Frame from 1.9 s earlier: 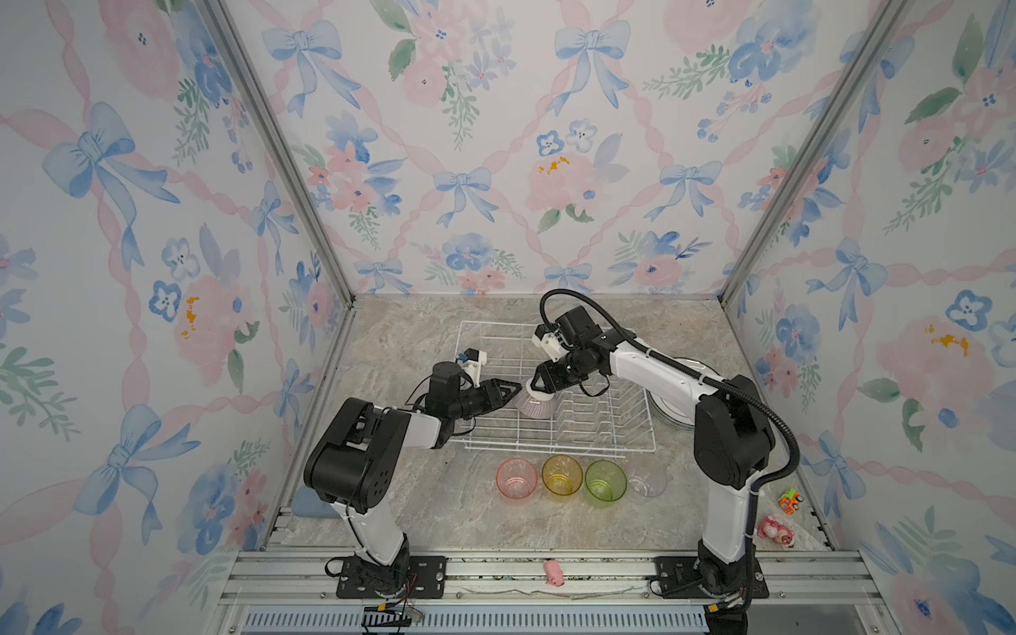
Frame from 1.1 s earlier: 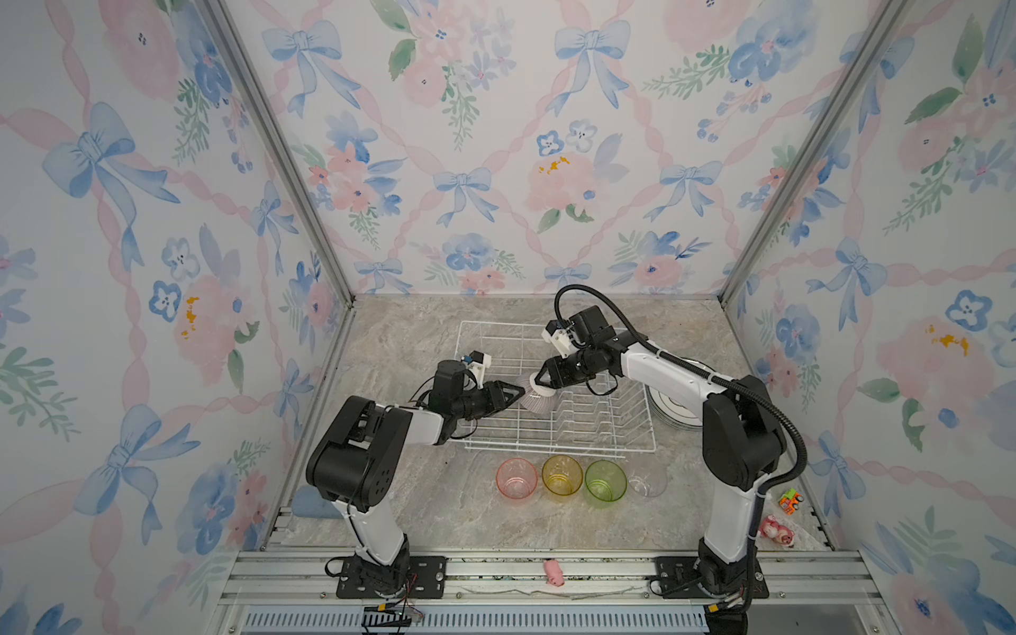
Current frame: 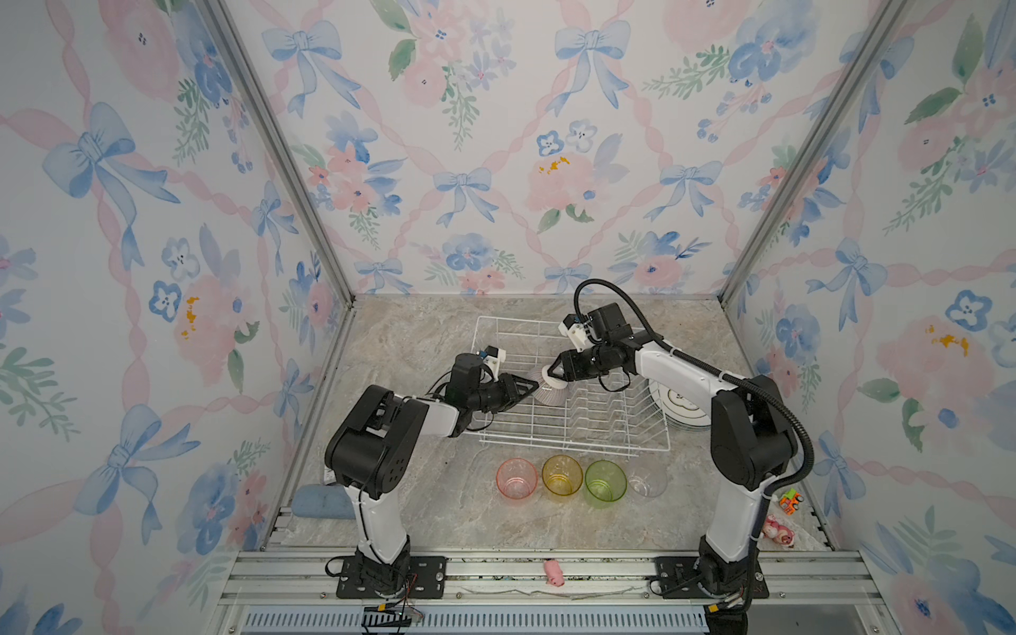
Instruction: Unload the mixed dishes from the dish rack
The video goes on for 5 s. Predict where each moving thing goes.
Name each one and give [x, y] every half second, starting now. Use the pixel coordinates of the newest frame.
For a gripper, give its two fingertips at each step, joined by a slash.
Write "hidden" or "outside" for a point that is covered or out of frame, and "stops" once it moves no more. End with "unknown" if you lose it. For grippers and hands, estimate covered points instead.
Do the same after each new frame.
pale purple ribbed bowl: [549, 389] [554, 384] [506, 406] [505, 410] [503, 414] [504, 415] [506, 417] [509, 418] [521, 413] [533, 405] [543, 394]
robot's left gripper: [534, 392]/[538, 388] [552, 403]/[556, 400] [560, 379]/[564, 378] [507, 344]/[521, 344] [443, 370]/[460, 367] [435, 373]/[452, 370] [430, 378]/[447, 374] [433, 382]/[450, 378] [450, 390]/[466, 387] [478, 393]/[492, 390] [488, 369]/[499, 367]
robot's right gripper: [548, 374]/[561, 372] [550, 369]/[562, 367] [553, 388]/[559, 387] [537, 401]/[555, 393] [501, 413]/[524, 393] [496, 414]/[518, 394] [497, 420]/[515, 402] [503, 415]/[516, 401] [516, 405]/[530, 391] [536, 393]/[551, 382] [549, 385]/[564, 377]

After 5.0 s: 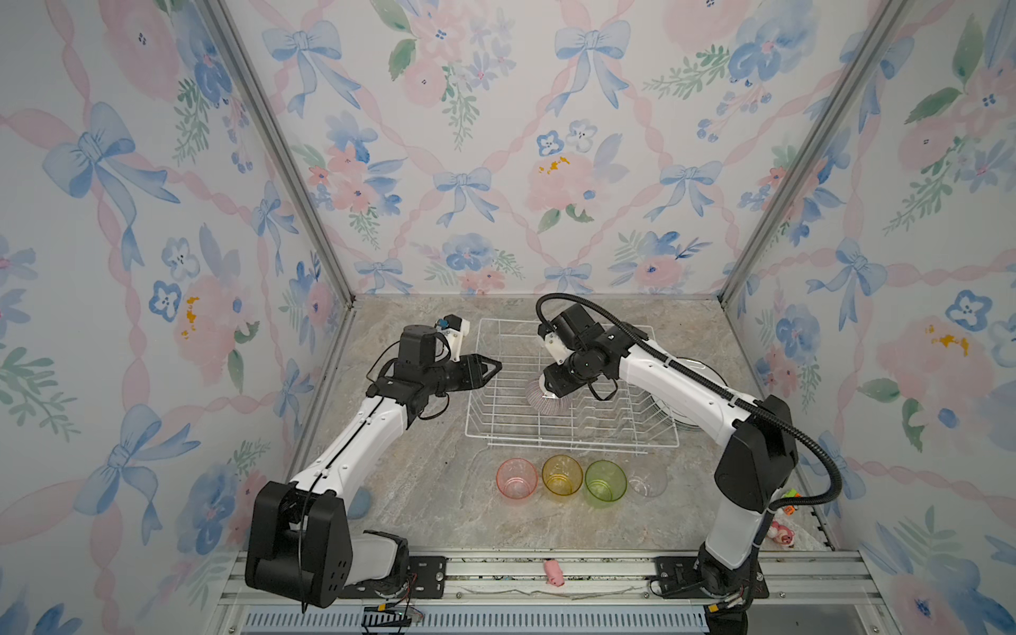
pale purple ribbed bowl: [543, 394] [538, 387] [532, 384] [527, 381] [523, 381] [518, 381] [519, 387] [523, 394] [525, 388] [506, 410] [475, 456]
robot's left gripper: [488, 369]/[499, 367] [504, 387]/[513, 382] [504, 380]/[513, 377] [493, 375]/[505, 373] [487, 374]/[498, 372] [481, 375]/[493, 373] [478, 379]/[489, 377] [477, 380]/[489, 378] [471, 379]/[482, 378] [453, 370]/[467, 370] [448, 371]/[463, 371]
robot's right gripper: [549, 385]/[564, 377] [555, 371]/[563, 367] [552, 374]/[564, 369] [542, 372]/[558, 368] [539, 372]/[555, 371] [536, 380]/[548, 380] [533, 398]/[543, 396] [540, 395]/[541, 395] [548, 374]/[549, 374] [516, 404]/[517, 403] [484, 442]/[485, 440]

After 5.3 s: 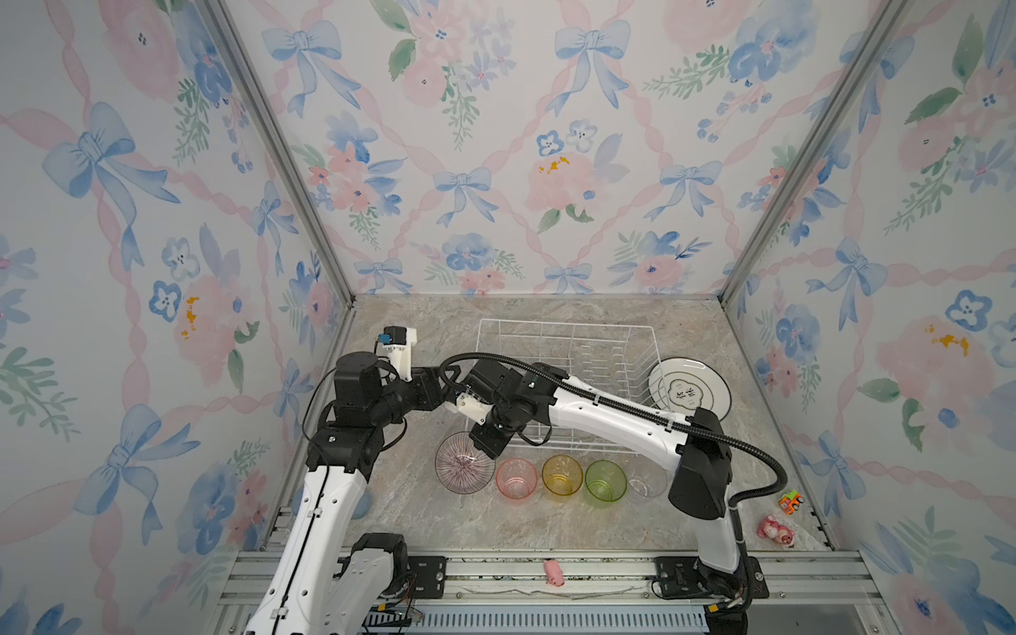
pale purple ribbed bowl: [465, 462] [461, 477] [464, 494] [463, 499] [463, 493] stops
robot's left gripper: [443, 371]/[458, 370] [437, 373]/[453, 372] [442, 371]/[458, 370] [444, 371]/[460, 371] [444, 370]/[459, 371] [440, 364]/[457, 365] [418, 359]/[441, 358] [392, 385]/[427, 382] [398, 395]/[436, 396] [400, 387]/[439, 390] [400, 387]/[439, 390]
robot's right gripper: [477, 446]/[477, 445] [471, 458]/[471, 456] [477, 481]/[478, 480] [475, 476]/[476, 474] [470, 476]/[478, 461] [463, 468]/[475, 446] [519, 415]/[539, 389] [658, 380]/[689, 375] [672, 383]/[702, 385] [679, 388]/[715, 395] [671, 363]/[705, 369]

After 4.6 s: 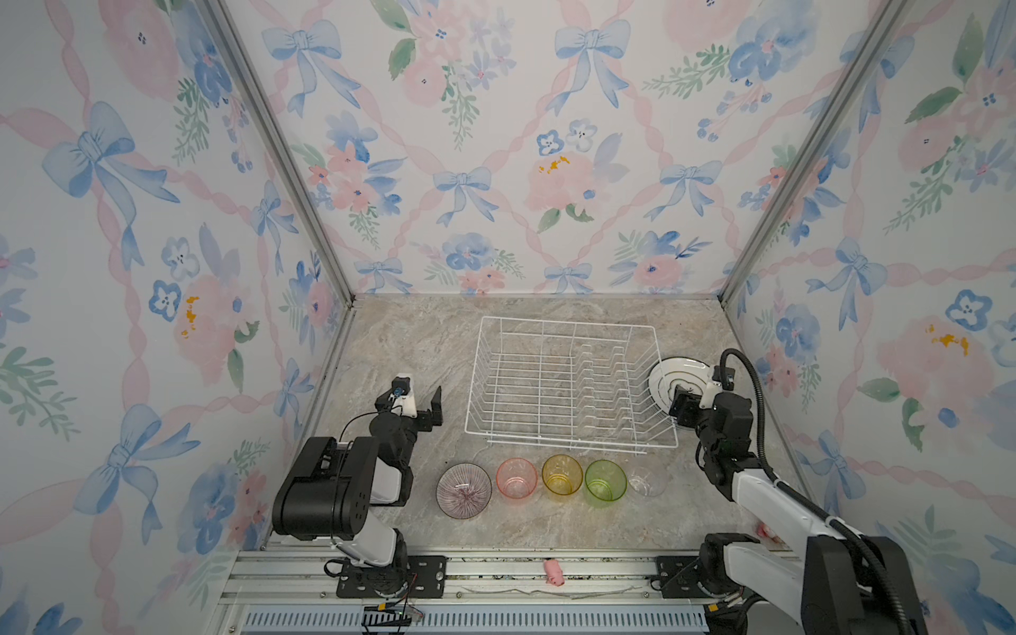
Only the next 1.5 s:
robot's right gripper: [677, 388]/[711, 395] [667, 363]/[701, 369] stops

